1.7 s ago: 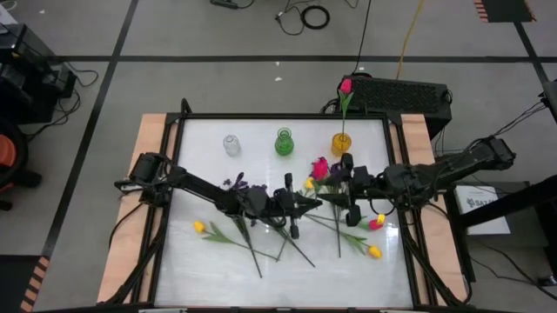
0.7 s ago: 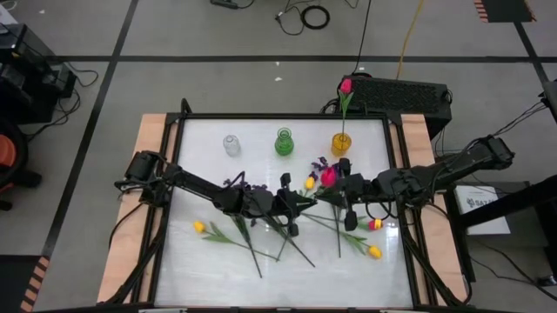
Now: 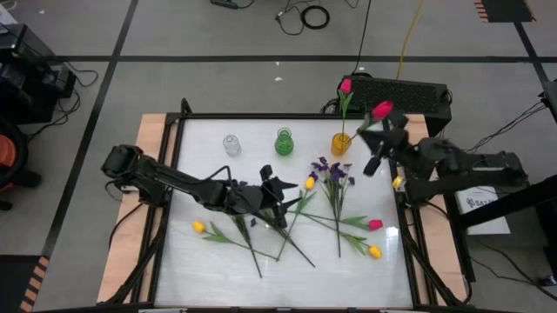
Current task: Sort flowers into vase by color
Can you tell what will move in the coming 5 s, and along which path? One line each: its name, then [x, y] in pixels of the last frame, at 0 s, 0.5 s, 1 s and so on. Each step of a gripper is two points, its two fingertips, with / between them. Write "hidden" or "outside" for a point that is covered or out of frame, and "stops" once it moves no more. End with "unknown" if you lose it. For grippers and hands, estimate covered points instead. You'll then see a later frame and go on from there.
pink-red tulip: [367, 123] [369, 114] [369, 110] [367, 113] [361, 127] [360, 134] stops
robot's left gripper: [298, 185]/[301, 198] [295, 185]/[299, 198] [295, 186]/[298, 199] [295, 186]/[298, 199] [295, 186]/[298, 199] [294, 186]/[297, 199] [294, 186]/[297, 199] [295, 189]/[297, 202] [296, 198]/[298, 210] [294, 204]/[297, 216] [274, 229]/[278, 237]
robot's right gripper: [357, 129]/[357, 129] [358, 119]/[358, 119] [360, 117]/[360, 117] [357, 119]/[358, 118] [352, 129]/[358, 126] [355, 140]/[366, 133] [370, 153]/[380, 147] [370, 180]/[376, 172] [366, 196]/[368, 185] [350, 207]/[355, 198] [324, 230]/[326, 221]

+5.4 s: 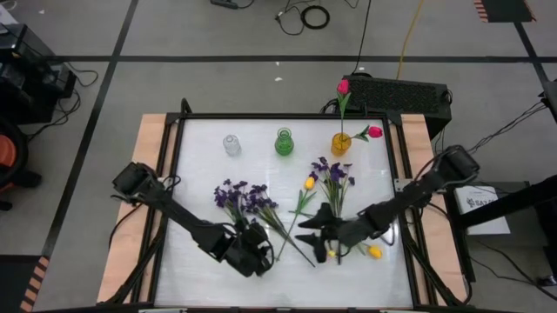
purple iris bunch: [271, 216] [271, 216] [267, 216] [266, 217] [274, 200] [290, 192] [295, 197] [292, 201] [291, 201] [285, 195] [268, 146]
robot's left gripper: [268, 239]/[271, 247] [258, 246]/[262, 255] [256, 243]/[260, 251] [257, 242]/[261, 250] [255, 236]/[259, 245] [275, 214]/[281, 226] [299, 196]/[304, 217] [302, 196]/[306, 216] [306, 203]/[307, 211] [304, 202]/[304, 203] [276, 142]/[277, 143]
robot's right gripper: [294, 236]/[297, 226] [274, 229]/[279, 218] [269, 232]/[275, 218] [271, 222]/[272, 221] [277, 207]/[277, 207] [307, 203]/[307, 203] [303, 211]/[303, 210] [303, 211]/[303, 210] [303, 210]/[303, 210] [304, 214]/[303, 204] [308, 218]/[307, 198]

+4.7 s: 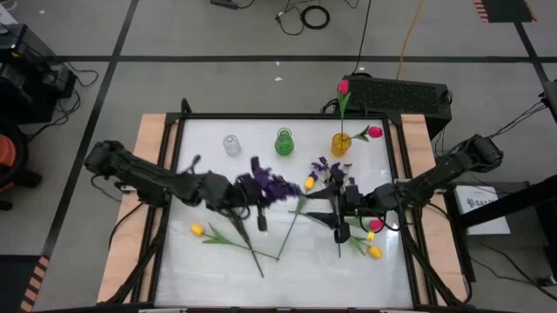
purple iris bunch: [278, 189] [260, 117] [261, 96] [265, 96] [270, 103] [274, 110] stops
robot's left gripper: [293, 186]/[293, 187] [273, 116]/[274, 116] [266, 95]/[266, 95] [270, 98]/[271, 99] [273, 102]/[276, 106] [267, 97]/[275, 110] [250, 100]/[258, 112] [256, 147]/[258, 163] [275, 178]/[279, 194] [274, 194]/[276, 210] [273, 193]/[276, 210]
robot's right gripper: [307, 213]/[306, 197] [308, 220]/[307, 200] [306, 214]/[306, 195] [306, 211]/[306, 192] [306, 211]/[306, 192] [306, 212]/[307, 192] [306, 211]/[307, 192] [325, 208]/[332, 194] [336, 195]/[349, 187] [332, 199]/[345, 193] [334, 196]/[339, 194]

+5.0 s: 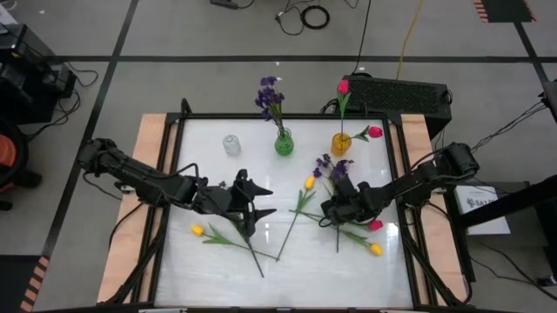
purple iris bunch: [335, 190] [328, 190] [326, 168] [313, 180] [306, 177] [305, 177] [299, 183] [319, 183] [319, 189] [320, 192] [322, 180]
yellow tulip: [351, 235] [361, 232] stops
robot's left gripper: [273, 193]/[276, 210] [273, 192]/[276, 208] [283, 192]/[286, 210] [312, 199]/[311, 224] [324, 207]/[323, 229] [326, 212]/[325, 221] [324, 217]/[323, 218] [303, 213]/[302, 214] [293, 214]/[293, 215] [292, 214]/[292, 215] [289, 207]/[289, 220]
robot's right gripper: [334, 196]/[339, 194] [331, 196]/[331, 196] [330, 177]/[330, 176] [314, 194]/[314, 194] [308, 191]/[308, 191] [306, 191]/[306, 191] [306, 199]/[307, 192] [313, 208]/[315, 186] [299, 215]/[299, 192] [298, 204]/[298, 196] [302, 186]/[302, 186]

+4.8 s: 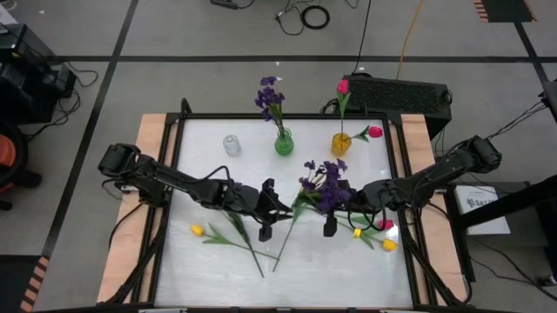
purple iris bunch: [322, 190] [322, 165] [321, 140] [321, 115] [313, 116] [307, 116] [303, 116] [299, 114] stops
robot's left gripper: [292, 213]/[292, 219] [264, 179]/[270, 197] [256, 166]/[265, 182] [256, 162]/[265, 178] [256, 162]/[265, 178] [255, 163]/[264, 179] [254, 164]/[263, 181] [256, 168]/[264, 185] [253, 179]/[261, 196] [244, 221]/[253, 233] [234, 228]/[247, 236]
robot's right gripper: [298, 195]/[299, 194] [311, 162]/[311, 162] [311, 119]/[311, 119] [303, 114]/[304, 114] [298, 115]/[298, 115] [291, 123]/[296, 116] [293, 117]/[304, 103] [305, 100]/[316, 82] [316, 173]/[318, 152] [312, 217]/[312, 198] [315, 223]/[314, 204]

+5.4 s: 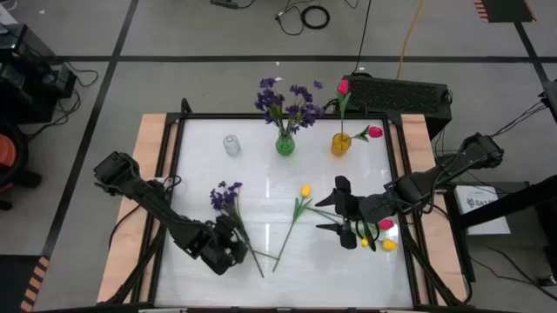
yellow tulip: [225, 241] [225, 240] [225, 240] [225, 240] [225, 241] [226, 229] [227, 227] [227, 224] [228, 222] [247, 202] [276, 178]
robot's left gripper: [233, 236]/[246, 245] [229, 242]/[233, 258] [226, 239]/[227, 248] [223, 240]/[223, 241] [224, 248]/[224, 248] [236, 229]/[236, 229] [238, 226]/[238, 227] [239, 226]/[239, 226] [243, 203]/[246, 218] [222, 211]/[234, 232] [226, 204]/[239, 222]
robot's right gripper: [316, 226]/[316, 207] [326, 231]/[323, 212] [329, 236]/[326, 217] [323, 234]/[320, 214] [303, 242]/[301, 222] [279, 253]/[277, 234] [271, 231]/[272, 219] [272, 226]/[272, 226] [275, 223]/[275, 223] [288, 206]/[288, 206] [322, 192]/[322, 192]

